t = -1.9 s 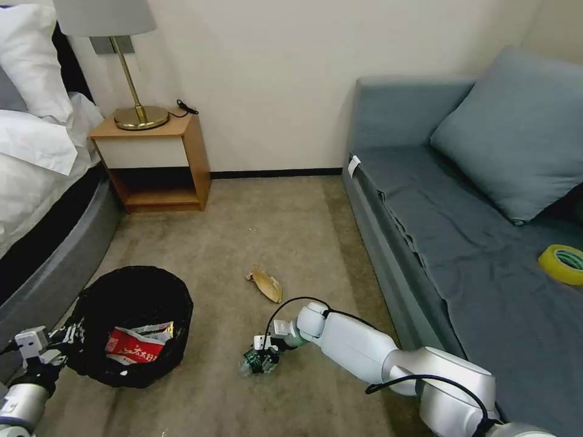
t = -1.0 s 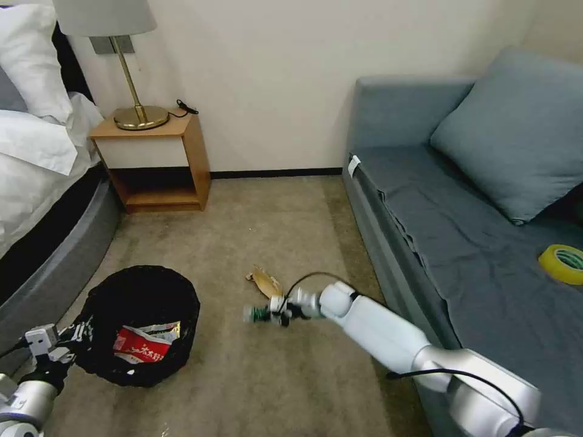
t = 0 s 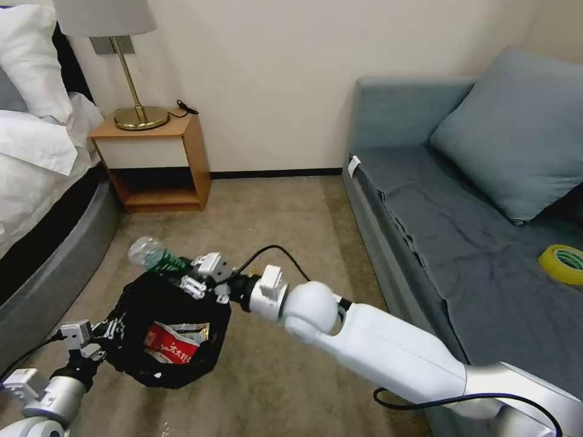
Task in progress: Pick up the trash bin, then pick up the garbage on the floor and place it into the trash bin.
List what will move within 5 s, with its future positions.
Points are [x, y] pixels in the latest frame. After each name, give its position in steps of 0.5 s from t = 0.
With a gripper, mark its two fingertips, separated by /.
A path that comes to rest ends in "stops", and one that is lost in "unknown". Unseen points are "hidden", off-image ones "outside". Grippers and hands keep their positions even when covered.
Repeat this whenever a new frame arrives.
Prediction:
trash bin with black liner: [168, 328] [172, 329] [168, 325] [163, 321] [158, 318] [154, 316] [151, 315] [146, 314] [144, 315] [142, 314] [139, 312]
plastic bottle with green label: [163, 261] [146, 310] [161, 323] [166, 330] [158, 329] [152, 329] [150, 328] [146, 327] [144, 329] [141, 328] [138, 328]
robot's left gripper: [126, 306]/[129, 305] [132, 308]/[134, 308] [125, 306]/[128, 305] [119, 303]/[121, 303] [110, 298]/[113, 298] [110, 299]/[112, 298] [104, 298]/[106, 298] [100, 298]/[102, 297] [97, 301]/[100, 300] [93, 301]/[96, 301] [90, 298]/[93, 298]
robot's right gripper: [170, 265]/[164, 272] [154, 312]/[149, 320] [188, 303]/[172, 329] [261, 261]/[233, 292] [355, 261]/[318, 276] [374, 286]/[333, 299] [369, 290]/[328, 304] [364, 289]/[324, 304] [358, 289]/[319, 308] stops

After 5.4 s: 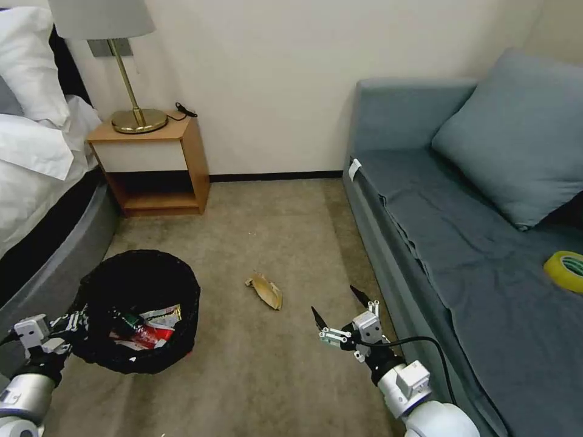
trash bin with black liner: [136, 311] [134, 313] [134, 315] [129, 320] [114, 336] [108, 334] [112, 331] [118, 329] [121, 329] [122, 330] [129, 329]
plastic bottle with green label: [135, 327] [134, 329] [134, 330] [127, 336] [111, 351] [103, 348] [107, 344] [113, 341] [116, 340] [117, 341] [126, 341]
crumpled brown paper bag: [265, 291] [264, 310] [261, 340] [260, 358] [260, 361] [260, 361] [260, 361] [260, 361] [260, 359] [260, 355] [272, 308]
robot's left gripper: [86, 298]/[89, 298] [85, 301]/[88, 300] [85, 303]/[88, 302] [80, 305]/[82, 304] [61, 325]/[64, 324] [53, 321]/[56, 320] [66, 309]/[69, 309] [70, 311]/[73, 311] [69, 316]/[72, 315] [71, 316]/[74, 315] [80, 313]/[83, 312]
robot's right gripper: [353, 290]/[314, 311] [348, 293]/[310, 315] [344, 294]/[306, 317] [320, 301]/[285, 331] [273, 339]/[247, 374] [251, 332]/[229, 362] [253, 341]/[233, 369] [264, 345]/[245, 371] [262, 351]/[254, 363] [258, 351]/[258, 351] [270, 306]/[269, 307]

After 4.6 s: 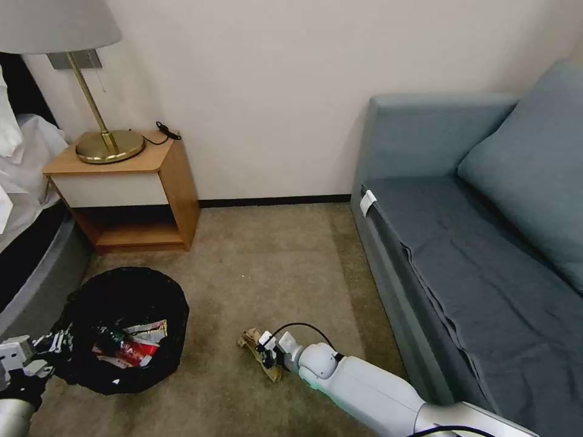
trash bin with black liner: [122, 330] [130, 329] [160, 333] [200, 333] [211, 337] [206, 339] [190, 341] [179, 344] [177, 344] [172, 346] [171, 346]
plastic bottle with green label: [118, 341] [128, 341] [161, 346] [202, 347] [212, 353] [207, 356] [192, 358] [180, 364] [177, 365] [172, 368] hidden
crumpled brown paper bag: [261, 354] [275, 297] [258, 225] [209, 255] [208, 308] [209, 326] [202, 340] [191, 344] [186, 346] stops
robot's left gripper: [72, 315]/[75, 315] [84, 313]/[87, 313] [120, 317]/[123, 316] [158, 319]/[160, 319] [172, 325]/[174, 324] [167, 327]/[169, 326] [136, 334]/[138, 333] [131, 340]/[133, 338] [118, 328]/[139, 322] [121, 308]/[163, 305] [159, 298]/[201, 290]
robot's right gripper: [259, 349]/[259, 349] [274, 288]/[274, 288] [254, 218]/[254, 218] [213, 262]/[213, 262] [210, 317]/[210, 317] [224, 312]/[211, 329] [275, 280]/[246, 312] [329, 266]/[294, 292] [357, 261]/[317, 282] [394, 261]/[346, 274] [400, 273]/[351, 281]

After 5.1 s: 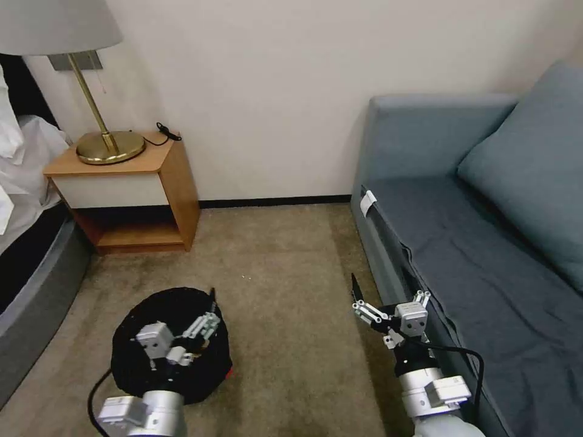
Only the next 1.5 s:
robot's left gripper: [172, 302]/[213, 293] [189, 303]/[233, 297] stops

